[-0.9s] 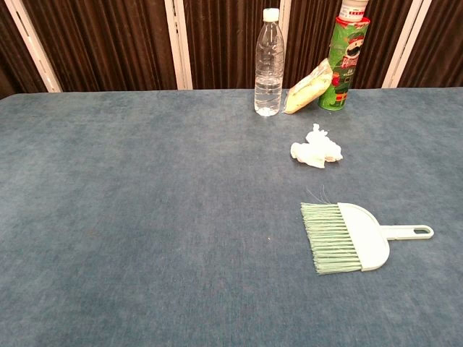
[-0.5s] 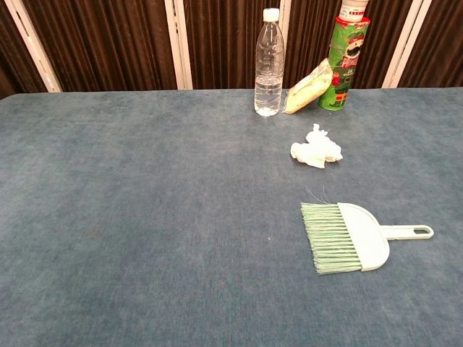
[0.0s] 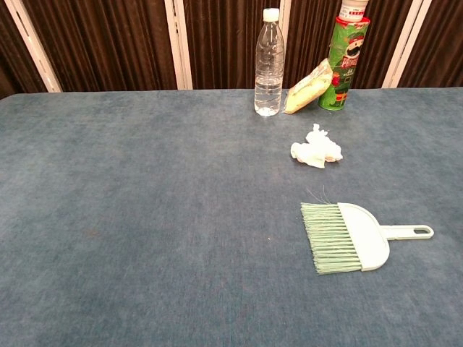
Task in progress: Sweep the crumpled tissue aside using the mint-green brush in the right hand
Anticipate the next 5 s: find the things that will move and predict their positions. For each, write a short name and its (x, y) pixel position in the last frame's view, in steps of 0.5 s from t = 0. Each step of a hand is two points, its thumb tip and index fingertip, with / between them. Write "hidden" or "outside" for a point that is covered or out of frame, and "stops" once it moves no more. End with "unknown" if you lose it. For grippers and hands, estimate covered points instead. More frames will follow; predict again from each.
mint-green hand brush: (352, 237) (352, 237) (352, 237) (352, 237) (350, 234) (341, 209) (312, 162) (294, 147) (325, 132) (379, 101) (355, 99)
small white tissue wad: (316, 135) (316, 135) (316, 135) (316, 135) (316, 135) (316, 135) (316, 135) hidden (322, 133) (336, 128) (338, 127)
medium crumpled white tissue: (307, 154) (307, 154) (307, 154) (307, 154) (307, 154) (307, 154) (307, 154) (307, 154) (314, 150) (347, 144) (365, 144)
large crumpled white tissue: (326, 150) (326, 150) (326, 150) (326, 150) (326, 150) (326, 150) (326, 150) (326, 150) (334, 149) (379, 144) (404, 142)
right robot hand: outside (448, 231)/(424, 188) (422, 239)/(407, 211) (412, 245)/(402, 221) (408, 243)/(404, 223) (398, 213)/(398, 196) (366, 153)/(366, 138) (341, 135)/(341, 122) (369, 118)/(369, 106) (428, 84)/(427, 70) (404, 80)/(403, 64)

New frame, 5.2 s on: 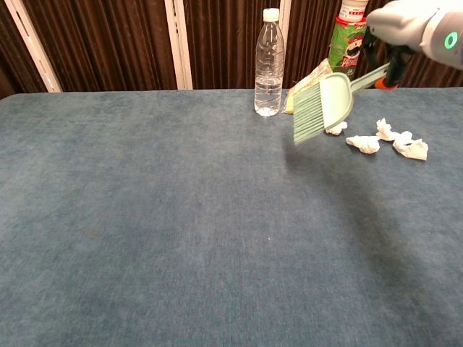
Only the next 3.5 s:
mint-green hand brush: (328, 105) (329, 127) (373, 119) (462, 106) (426, 95) (353, 148) (330, 207) (334, 221)
small white tissue wad: (336, 127) hidden (346, 125) (363, 124) (363, 124) hidden (363, 124) (363, 124)
medium crumpled white tissue: (365, 144) (365, 144) (366, 144) (399, 146) stops
large crumpled white tissue: (404, 142) (404, 142) (404, 142) (422, 142) (427, 140) (427, 140) hidden (427, 140)
right robot hand: (376, 85)/(375, 69) (370, 109)/(369, 97) (418, 108)/(417, 96) outside outside (418, 139)/(416, 123) (399, 186)/(390, 167) (452, 155)/(422, 122)

